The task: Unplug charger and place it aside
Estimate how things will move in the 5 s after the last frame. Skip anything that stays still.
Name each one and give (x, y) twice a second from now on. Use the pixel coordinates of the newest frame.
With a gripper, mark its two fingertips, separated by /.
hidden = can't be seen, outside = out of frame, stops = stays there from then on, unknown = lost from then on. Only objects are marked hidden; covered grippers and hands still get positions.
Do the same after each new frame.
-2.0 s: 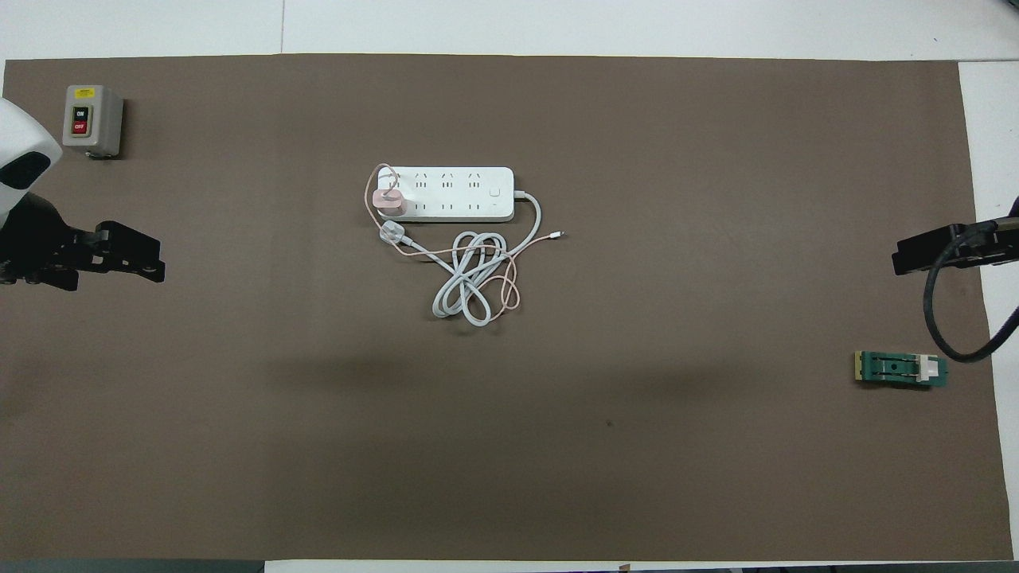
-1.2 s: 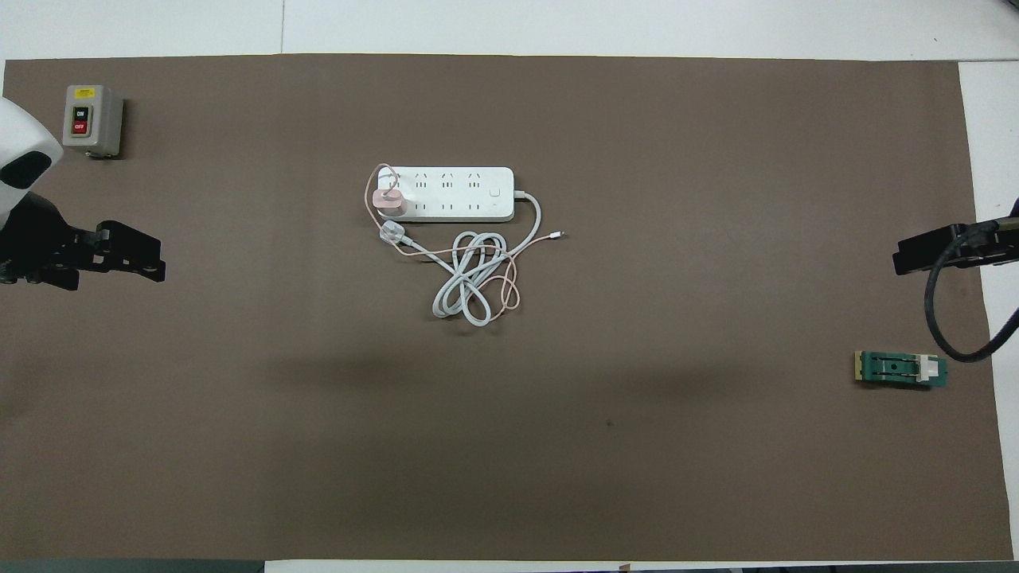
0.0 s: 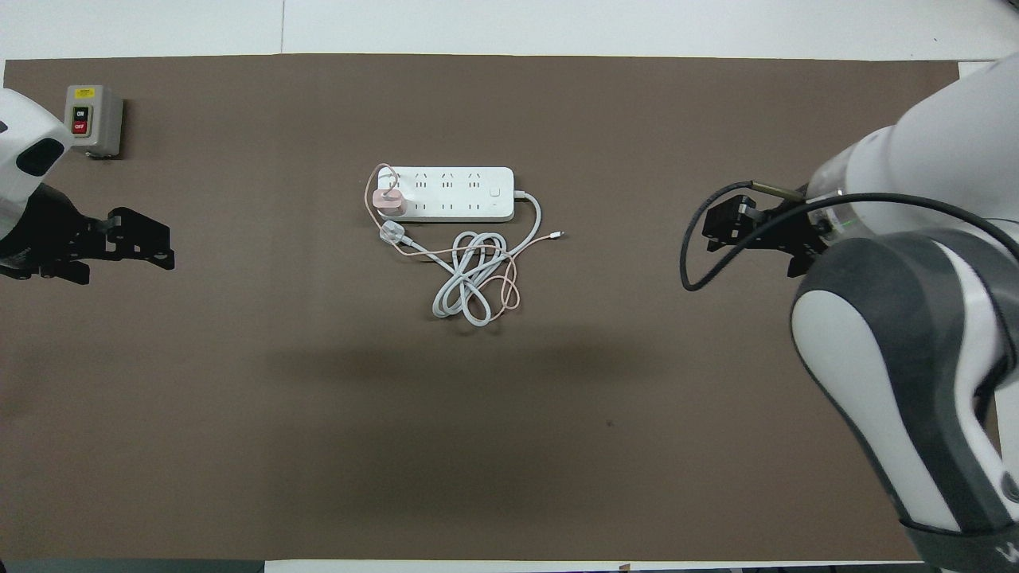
robot's left gripper: (165, 260)/(85, 275) (161, 252)/(81, 272) (218, 222)/(156, 268) (298, 178)/(274, 235) (347, 159)/(345, 216) (373, 174)/(373, 228) (380, 184)/(381, 226) (382, 181)/(383, 222) (388, 193)/(389, 213) stops
robot's right gripper: (794, 266)/(720, 245) (661, 265)/(608, 221) (629, 265)/(582, 217) (595, 263)/(558, 207) (499, 245)/(485, 187) (485, 228)/(475, 174) (496, 217)/(488, 164) stops

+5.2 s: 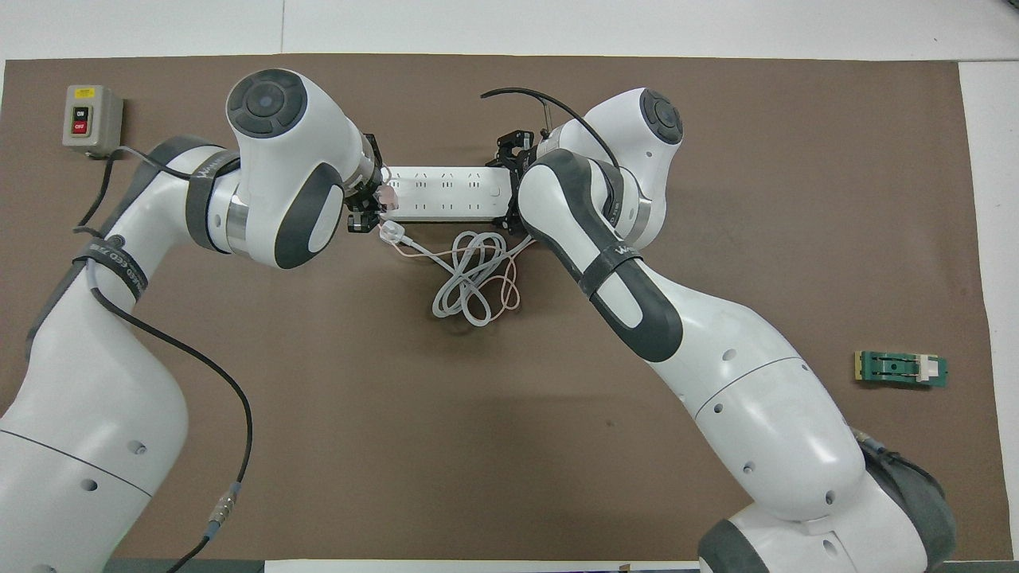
pink charger with cable: (382, 196) (288, 191) (133, 202) (96, 225) (130, 262) (167, 298) (185, 317) stops
robot's left gripper: (384, 191)/(384, 209) (259, 181)/(254, 201) (122, 203)/(110, 222) (100, 231)/(83, 247) (137, 260)/(118, 270) (172, 246)/(116, 271) (153, 236)/(87, 259) (126, 266)/(50, 279) (147, 287)/(68, 295) (150, 271)/(72, 280) (152, 262)/(74, 271)
robot's right gripper: (497, 220)/(490, 170) (497, 220)/(490, 170) (494, 219)/(487, 168) (482, 197)/(476, 138) (523, 177)/(513, 110) (621, 183)/(593, 112) (736, 182)/(685, 122) (865, 164)/(791, 134) (974, 156)/(881, 158) outside/(945, 230) outside/(936, 259)

